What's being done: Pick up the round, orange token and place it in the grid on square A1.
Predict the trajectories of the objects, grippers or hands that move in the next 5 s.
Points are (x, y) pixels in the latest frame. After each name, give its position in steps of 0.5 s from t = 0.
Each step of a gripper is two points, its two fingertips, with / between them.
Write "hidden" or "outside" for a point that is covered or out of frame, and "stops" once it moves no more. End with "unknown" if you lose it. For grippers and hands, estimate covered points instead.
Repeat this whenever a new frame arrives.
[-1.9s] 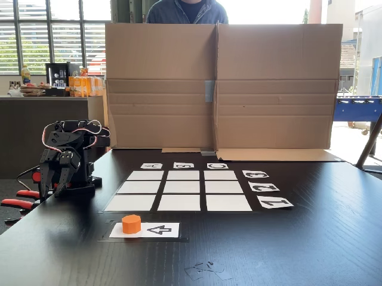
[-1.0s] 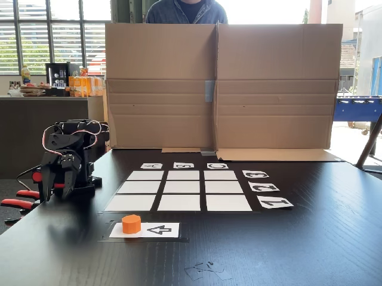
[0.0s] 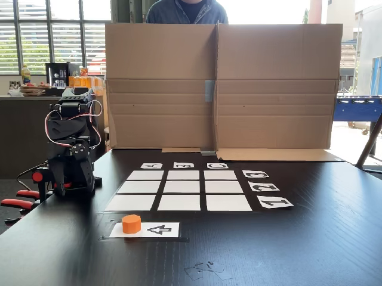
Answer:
black robot gripper: (64, 195)/(91, 192) (93, 200)/(124, 193) (107, 204)/(140, 195) (112, 210)/(146, 201) (115, 216)/(149, 206) (117, 220)/(151, 209) (118, 224)/(152, 212) (119, 226)/(153, 214) (119, 228)/(154, 216) (119, 230)/(149, 220) (119, 230)/(141, 225)

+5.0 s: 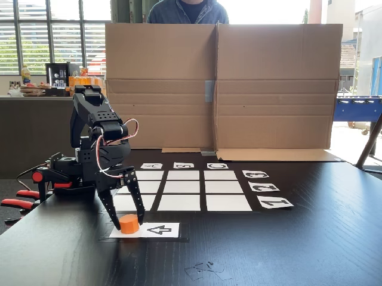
orange token: (129, 224) (130, 222) (126, 186) (121, 158) (116, 159) (117, 174) (121, 187) (124, 194) (126, 197) stops
black robot gripper: (119, 230)/(141, 225) (119, 228)/(141, 223) (116, 191)/(138, 187) (111, 163)/(132, 159) (107, 163)/(126, 159) (108, 179)/(127, 174) (113, 193)/(131, 188) (116, 199)/(134, 194) (118, 202)/(135, 198) (119, 204)/(137, 198) (119, 204)/(140, 198)

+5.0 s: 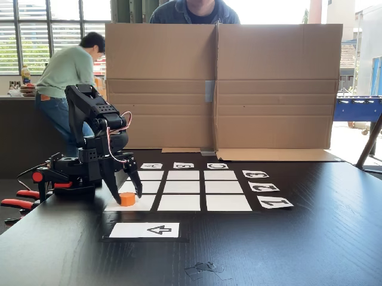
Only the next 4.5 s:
black robot gripper: (119, 204)/(140, 198) (123, 203)/(144, 196) (115, 179)/(139, 173) (54, 141)/(81, 137) (37, 159)/(56, 160) (40, 179)/(50, 179) (41, 192)/(46, 191) (40, 194)/(44, 192) (38, 195)/(43, 194) (38, 196)/(42, 195)

